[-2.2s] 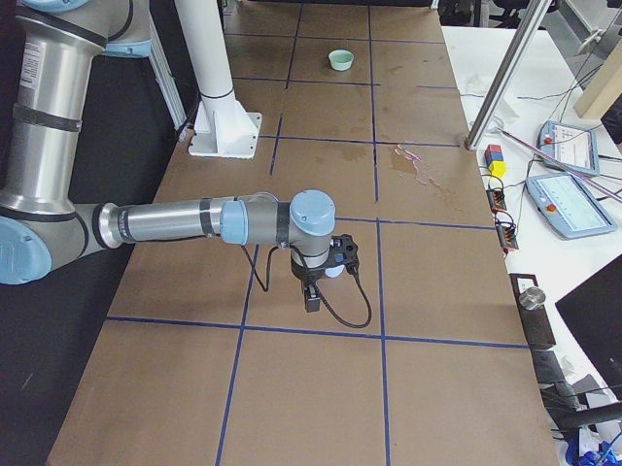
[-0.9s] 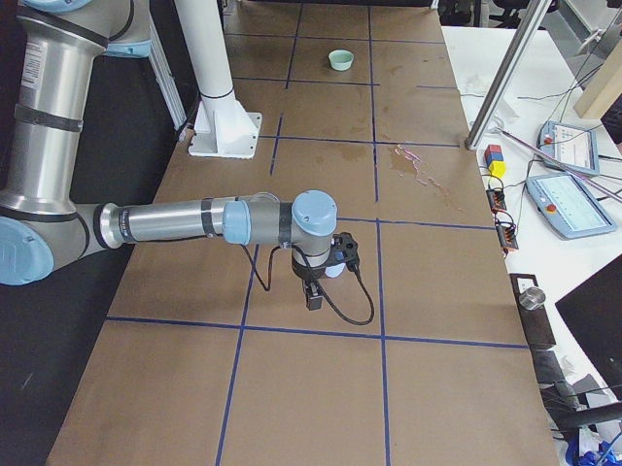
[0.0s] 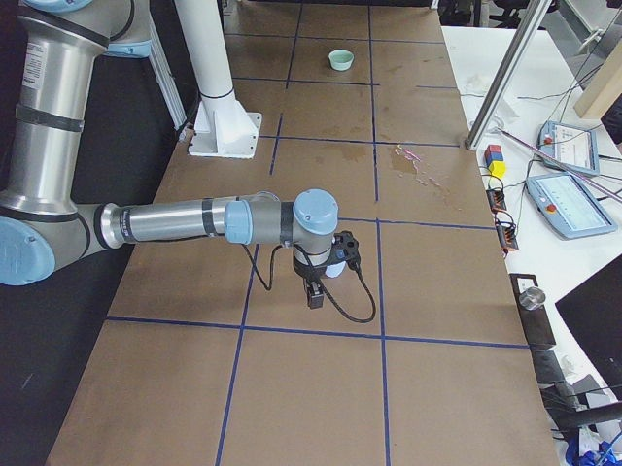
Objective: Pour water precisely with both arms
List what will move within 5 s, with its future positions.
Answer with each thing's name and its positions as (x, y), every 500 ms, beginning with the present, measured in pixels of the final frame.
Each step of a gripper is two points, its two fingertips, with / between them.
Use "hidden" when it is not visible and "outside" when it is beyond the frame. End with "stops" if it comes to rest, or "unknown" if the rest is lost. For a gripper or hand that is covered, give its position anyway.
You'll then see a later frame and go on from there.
pale green bowl: (341, 60) (341, 60) (341, 60) (341, 60) (341, 60) (341, 60) (341, 64) (342, 81) (343, 98) (344, 114) (344, 128)
robot's left gripper: outside outside/(343, 1) (346, 11)/(345, 18) (345, 30)/(345, 38) (343, 43)/(343, 51) (346, 49)/(346, 57) (344, 55)/(344, 60) (349, 60)/(349, 60) (352, 89)/(352, 89) (347, 113)/(347, 114) (347, 126)/(347, 126)

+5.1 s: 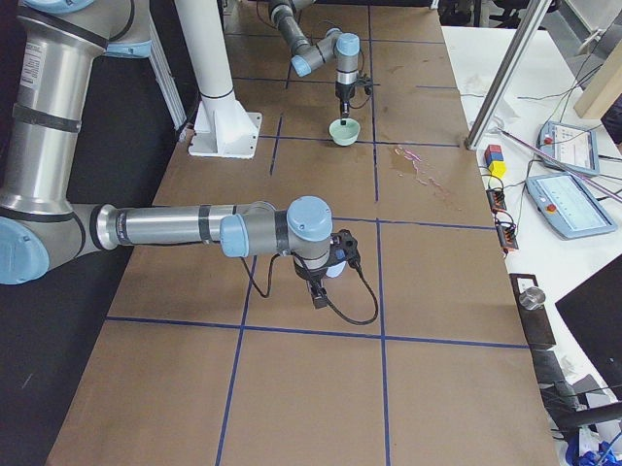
robot's left gripper: (347, 127)/(347, 127) (345, 129)/(345, 130) (346, 128)/(346, 130) (351, 102)/(354, 108) (353, 93)/(354, 98) (355, 89)/(355, 96) stops
robot's right gripper: (308, 271)/(318, 302) (306, 272)/(317, 302) (307, 271)/(318, 302) (310, 265)/(323, 295) (317, 247)/(330, 275) (313, 228)/(321, 255) (314, 232)/(319, 257) (314, 235)/(319, 261) (320, 237)/(324, 262) stops

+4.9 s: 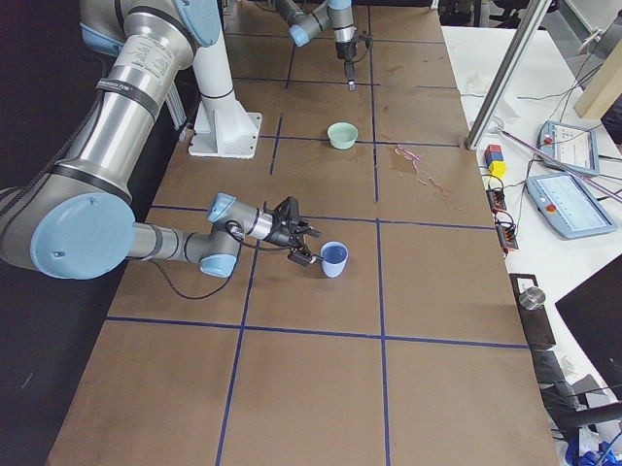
robot's right gripper: (321, 238)/(324, 262) (320, 244)/(322, 268) (320, 244)/(322, 268) (321, 246)/(323, 270) (322, 247)/(324, 270) (322, 248)/(324, 270) (325, 249)/(327, 272) (330, 250)/(331, 273) (333, 250)/(334, 274) (336, 249)/(337, 272) (338, 249)/(339, 273)

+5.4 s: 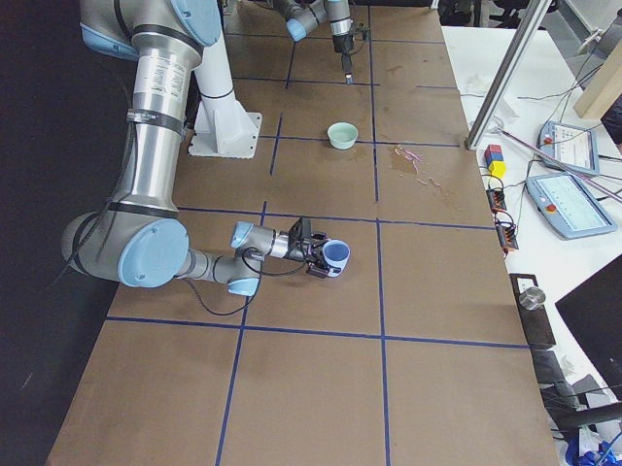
light blue cup: (335, 257) (336, 257) (337, 257) (340, 253) (348, 238) (356, 211) (362, 175) (363, 153) (359, 143) (355, 133) (352, 128)
robot's right gripper: (340, 248)/(342, 271) (340, 248)/(342, 271) (341, 250)/(343, 272) (343, 250)/(345, 269) (351, 236)/(354, 254) (363, 206)/(367, 222) (369, 168)/(374, 182) (362, 140)/(368, 152) (356, 130)/(363, 138) (354, 128)/(363, 132) (353, 130)/(361, 129)

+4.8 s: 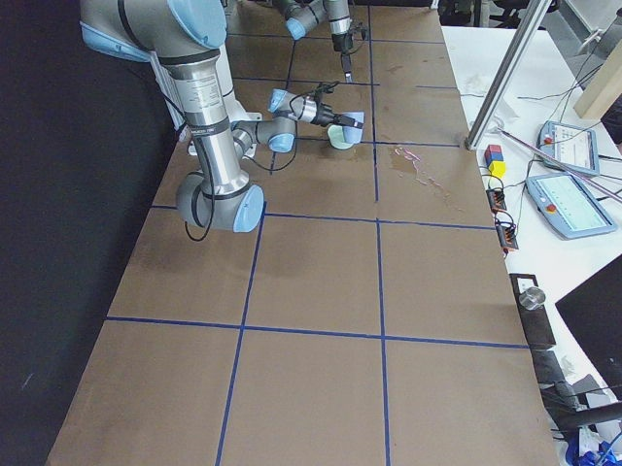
light blue cup: (353, 127) (351, 129) (349, 130) (347, 131) (347, 132) (347, 133) (347, 134) (347, 132) (347, 130) (346, 133) (345, 142)
robot's right gripper: (354, 127)/(363, 128) (350, 132)/(359, 129) (348, 135)/(358, 130) (348, 137)/(358, 129) (348, 139)/(358, 131) (349, 139)/(358, 130) (349, 140)/(358, 130) (348, 139)/(357, 129) (348, 134)/(357, 129) (349, 127)/(356, 129) (349, 131)/(354, 140)

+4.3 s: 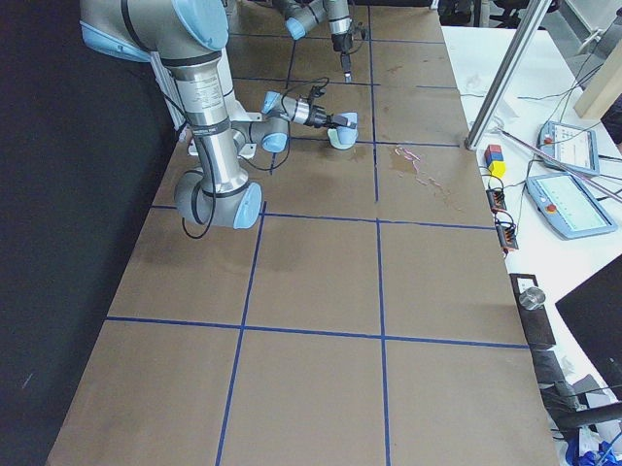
light blue cup: (347, 128) (346, 137) (344, 146) (340, 178) (336, 208) (333, 230) (330, 247) (330, 251) (330, 254) stops
robot's right gripper: (349, 130)/(357, 128) (350, 127)/(355, 133) (349, 142)/(353, 153) (348, 170)/(351, 184) (342, 206)/(344, 224) (338, 233)/(340, 252) (338, 243)/(339, 263) (338, 251)/(338, 271) (339, 251)/(340, 270) (337, 249)/(338, 273) (336, 246)/(337, 272)

